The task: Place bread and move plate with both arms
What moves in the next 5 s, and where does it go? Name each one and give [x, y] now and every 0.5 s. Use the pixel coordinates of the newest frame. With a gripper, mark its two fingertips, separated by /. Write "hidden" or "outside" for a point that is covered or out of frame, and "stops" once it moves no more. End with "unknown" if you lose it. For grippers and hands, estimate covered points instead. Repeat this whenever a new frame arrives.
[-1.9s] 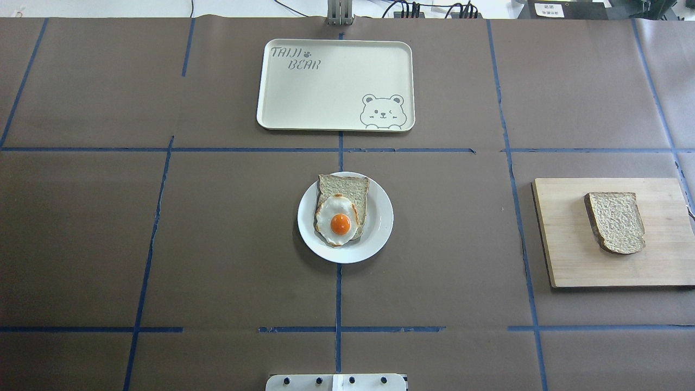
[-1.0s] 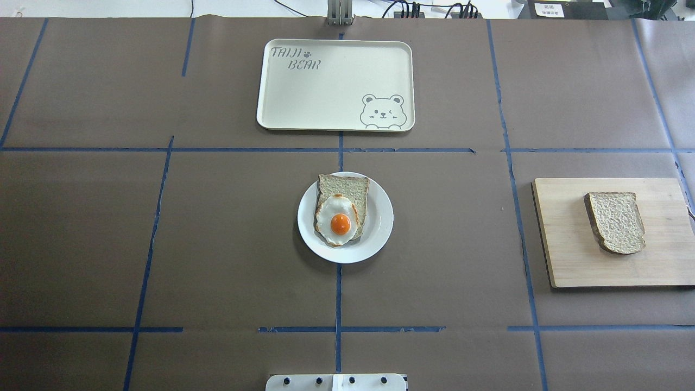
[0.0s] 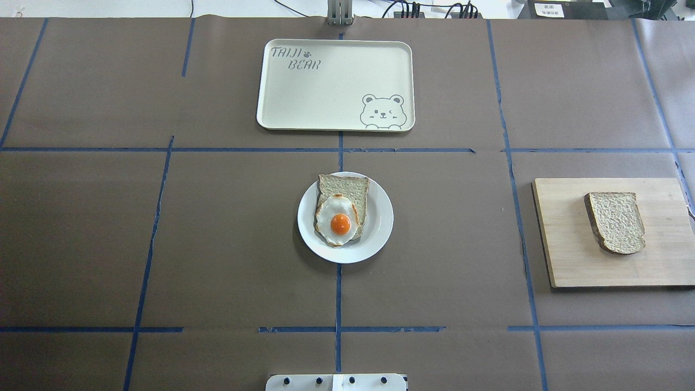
robot's right gripper: outside [692, 172]/outside [647, 195]/[684, 199] [630, 210]/[667, 213] [619, 213]/[655, 215] [620, 214]/[653, 216] [623, 217]/[651, 219] [626, 221]/[648, 222] [631, 222]/[641, 223] [634, 222]/[637, 222] [634, 216]/[636, 216]

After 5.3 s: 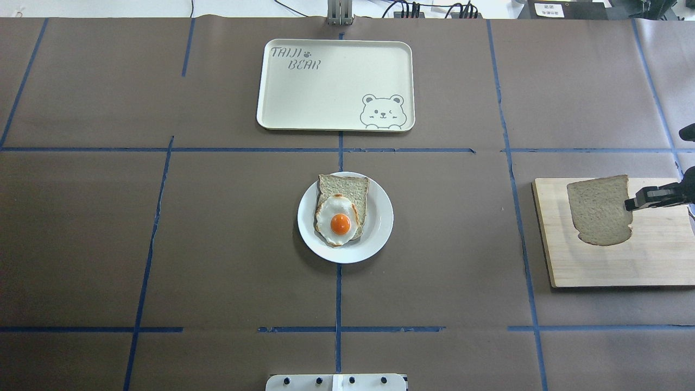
plain bread slice: [599, 210] [524, 155] [397, 176] [343, 201] [336, 210] stops
robot's left gripper: outside outside outside outside outside outside outside outside outside outside/[21, 121] [50, 142]/[79, 122]
robot's right gripper: [625, 206]/[627, 206] [554, 151]/[555, 151] [417, 169]/[418, 169] [353, 208]/[354, 208] [355, 216]/[356, 216] [360, 218]/[361, 218] [354, 212]/[365, 215] [372, 176]/[404, 188] [455, 142]/[490, 153] [548, 134]/[588, 130] [627, 128]/[671, 114]

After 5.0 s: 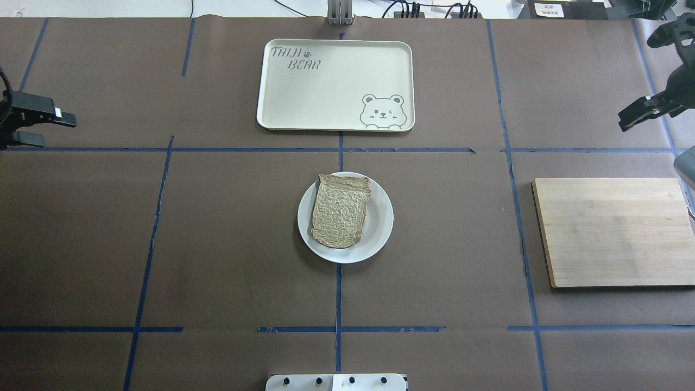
plain bread slice: [340, 212] [340, 212] [340, 212] [340, 212] [340, 212] [340, 212] [340, 212] [342, 212] [345, 213] [351, 204] [358, 193]
round white plate: [345, 217] [345, 217] [345, 217] [345, 217] [345, 217] [345, 217] [345, 217] [347, 216] [351, 215] [356, 209] [361, 201]
bread slice with brown crust: [341, 207] [341, 207] [341, 207] [341, 207] [341, 207] [341, 207] [341, 207] [343, 207] [345, 206] [350, 200] [354, 193]
robot's left gripper: [46, 141]/[75, 122] [131, 164]/[150, 139] [189, 183]/[199, 153] [232, 205]/[244, 181] [265, 216]/[278, 198] [284, 220]/[294, 208] [295, 228]/[304, 218] [305, 228]/[313, 220] [315, 230]/[320, 224] [322, 228]/[326, 223] [329, 211]/[331, 209]
robot's right gripper: [623, 128]/[667, 115] [670, 123]/outside [675, 125]/outside stops

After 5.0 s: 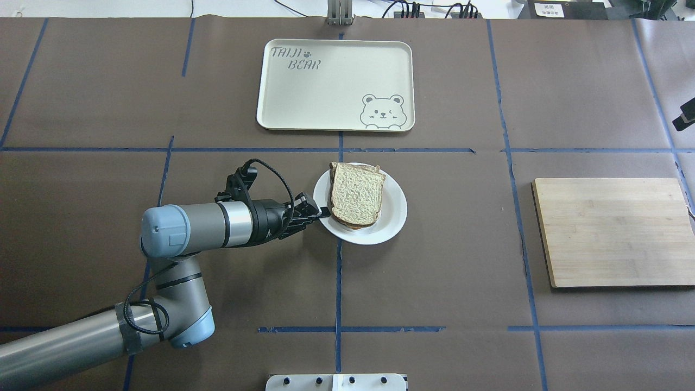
plain bread slice: [357, 194] [368, 154] [351, 105] [335, 69] [335, 76] stops
round white plate: [361, 203] [371, 165] [354, 115] [339, 78] [338, 83] stops
bread slice with brown crust: [354, 194] [363, 155] [344, 108] [329, 72] [331, 77] stops
robot's left gripper: [329, 212]/[330, 211] [341, 176]/[342, 174] [330, 110]/[331, 109] [316, 93]/[317, 92] [315, 110]/[320, 101] [275, 112]/[294, 83] [179, 100]/[213, 77] [61, 86]/[110, 83] outside outside outside
robot's right gripper: [676, 128]/outside [677, 127]/outside [683, 127]/outside [684, 128]/outside [684, 128]/outside [684, 130]/outside [688, 128]/outside outside outside outside outside

